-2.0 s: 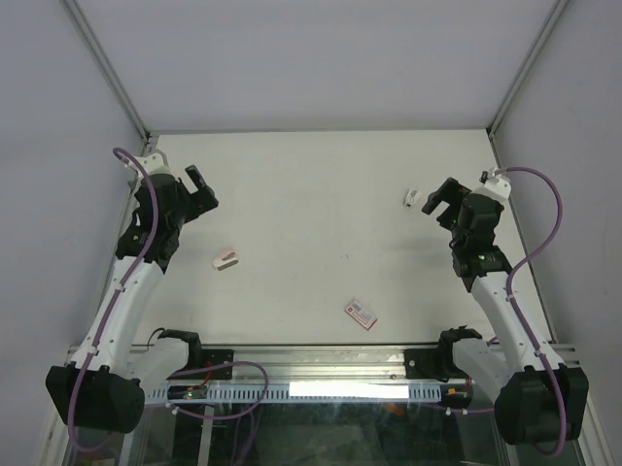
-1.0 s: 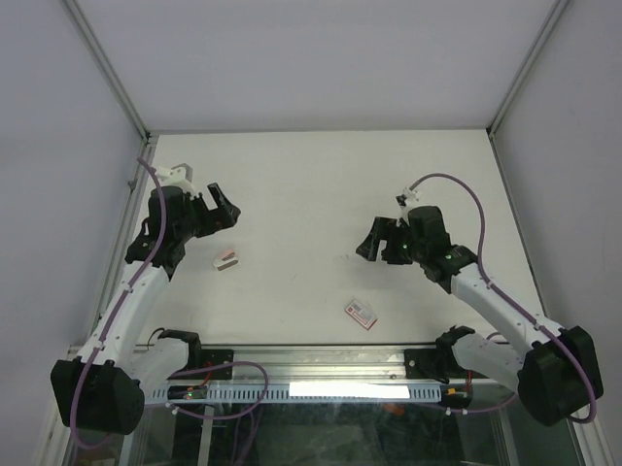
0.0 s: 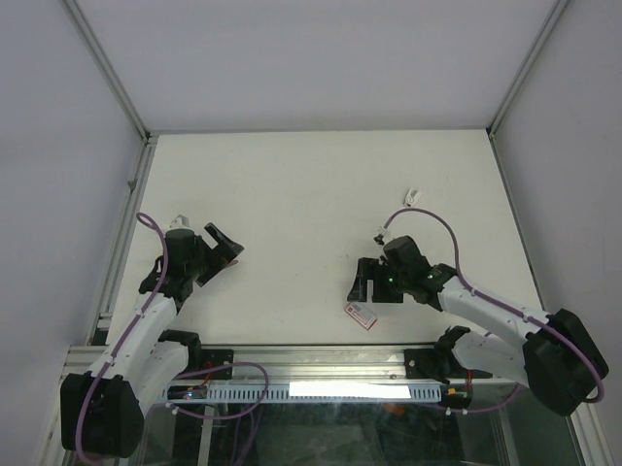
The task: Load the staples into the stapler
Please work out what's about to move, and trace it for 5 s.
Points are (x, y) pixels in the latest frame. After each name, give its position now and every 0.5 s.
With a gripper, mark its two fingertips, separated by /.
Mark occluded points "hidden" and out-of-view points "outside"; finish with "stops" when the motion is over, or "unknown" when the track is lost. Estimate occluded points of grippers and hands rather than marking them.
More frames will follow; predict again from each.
red and white staple box: (361, 314) (349, 324) (342, 325) (342, 325) (342, 325) (342, 325) (342, 325) (342, 325) hidden hidden hidden
robot's left gripper: (219, 267)/(241, 247) (241, 265)/(266, 253) (306, 293)/(332, 296) (344, 296)/(367, 309) (347, 312)/(367, 327) (344, 312)/(367, 326) (309, 288)/(337, 297) (334, 296)/(356, 322) (335, 308)/(356, 337) (323, 300)/(351, 320) (318, 288)/(351, 296)
robot's right gripper: (348, 298)/(371, 299) (331, 325)/(350, 321) (346, 289)/(372, 286) (363, 284)/(390, 286) (368, 284)/(396, 286) (370, 280)/(397, 284) (370, 278)/(397, 281) (370, 276)/(398, 280) stops

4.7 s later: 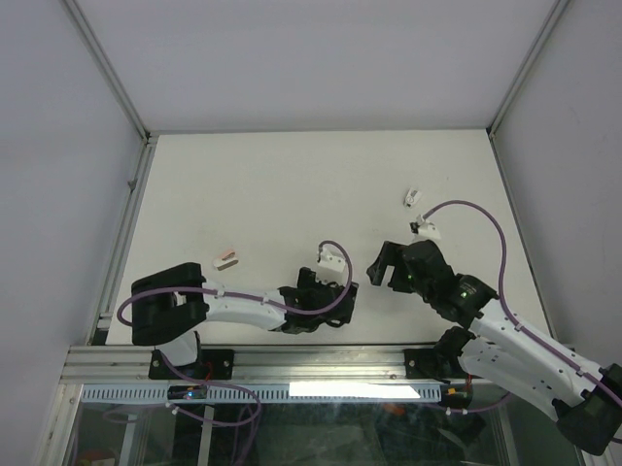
robot's left gripper: (316, 293)/(348, 303) (319, 270)/(351, 278) (322, 247)/(347, 261) (329, 261)/(349, 279) (319, 277)/(332, 305) (328, 291)/(337, 319) (331, 292)/(340, 321) (327, 291)/(338, 321) (325, 302)/(335, 332) (326, 313)/(331, 329) (325, 311)/(330, 326)
robot's right gripper: (369, 270)/(397, 275) (369, 270)/(398, 273) (356, 259)/(384, 259) (346, 252)/(374, 251) (349, 263)/(377, 259) (358, 262)/(386, 259) (366, 261)/(395, 260) (378, 258)/(407, 258) (381, 258)/(411, 259) (376, 263)/(405, 265) (363, 295)/(386, 298)

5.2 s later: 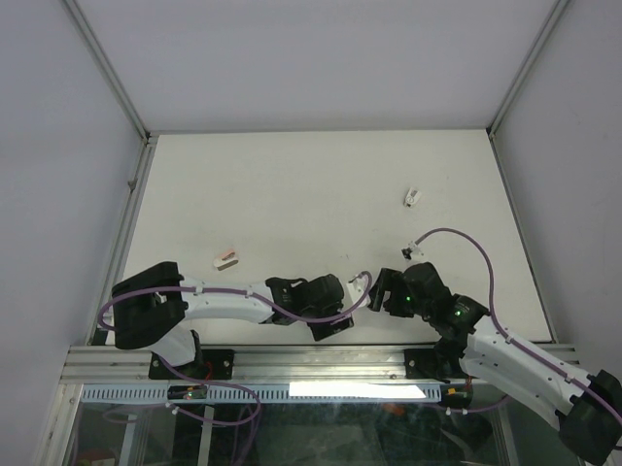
robot's right gripper: (362, 300)/(382, 304) (358, 307)/(369, 308) (354, 310)/(359, 310) (350, 312)/(354, 312) (349, 314)/(352, 314) (349, 315)/(349, 315) (354, 313)/(354, 313) (355, 314)/(357, 314) (350, 315)/(353, 315) (347, 315)/(351, 316) (346, 316)/(346, 316)

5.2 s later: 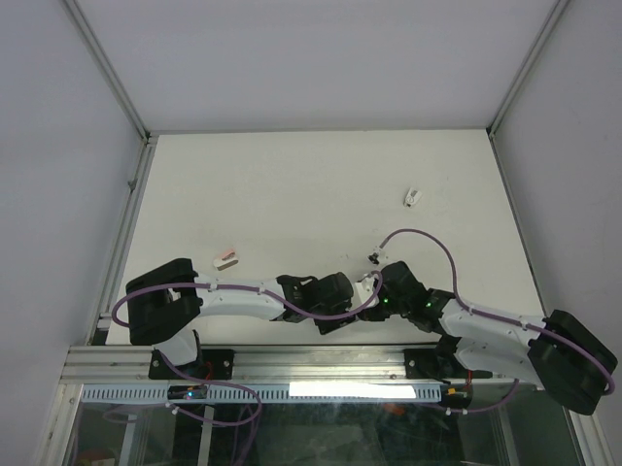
robot's left gripper: (334, 311)/(338, 325) (333, 309)/(338, 323) (332, 306)/(337, 320) (330, 306)/(334, 319) (330, 307)/(335, 323) (329, 291)/(347, 317) (303, 311)/(328, 318) (314, 316)/(336, 322) (319, 317)/(340, 323) (313, 313)/(336, 325) (320, 301)/(340, 325)
robot's right gripper: (348, 314)/(348, 314) (353, 310)/(353, 310) (359, 307)/(359, 307) (364, 305)/(364, 305) (363, 303)/(367, 304) (353, 305)/(365, 305) (344, 307)/(357, 307) (340, 308)/(353, 308) (335, 310)/(347, 310) (340, 306)/(356, 307) (348, 297)/(367, 298)

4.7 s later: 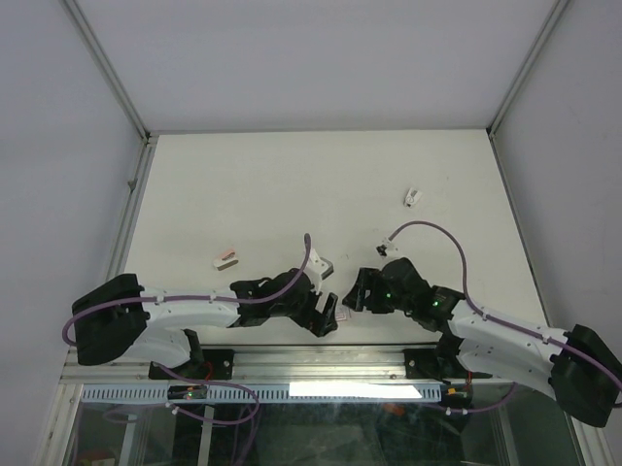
red and white staple box: (335, 314) (335, 311) (334, 301) (332, 291) (332, 284) (335, 283) (340, 283) (342, 275) (341, 283) (336, 285) (333, 286)
robot's left gripper: (313, 309)/(336, 326) (324, 296)/(343, 322) (324, 304)/(335, 319) (322, 291)/(330, 297) (325, 288)/(331, 290) (332, 284)/(337, 286) (333, 284)/(340, 286) (303, 261)/(320, 265) (285, 257)/(305, 258) (281, 261)/(303, 263) (312, 258)/(333, 264)
robot's right gripper: (344, 301)/(362, 302) (350, 295)/(369, 297) (353, 295)/(371, 297) (350, 285)/(368, 287) (343, 275)/(358, 277) (336, 272)/(344, 273) (338, 270)/(340, 270) (339, 261)/(344, 259) (333, 275)/(340, 271) (321, 284)/(342, 270) (344, 287)/(366, 285)

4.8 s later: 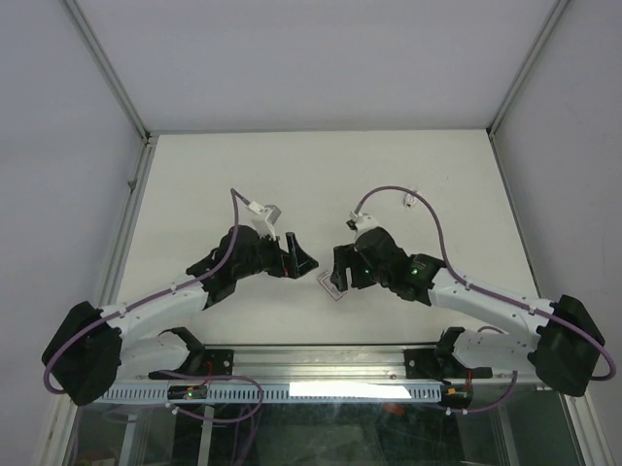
red and white staple box: (332, 285) (333, 287) (334, 288) (335, 295) (336, 298) (336, 298) (337, 298) stops
robot's left gripper: (296, 259)/(317, 263) (335, 254)/(355, 264) (334, 270)/(353, 280) (324, 291)/(344, 304) (307, 294)/(324, 294) (311, 305)/(321, 303) (318, 303)/(323, 302) (323, 299)/(324, 299) (322, 296)/(323, 296) (322, 295)/(322, 295) (318, 291)/(319, 291)
robot's right gripper: (332, 278)/(355, 272) (345, 284)/(367, 283) (351, 279)/(372, 280) (353, 281)/(374, 282) (346, 286)/(363, 285) (341, 282)/(357, 281) (340, 281)/(356, 280) (340, 283)/(356, 282) (346, 287)/(356, 287) (347, 290)/(351, 291) (349, 290)/(349, 290)

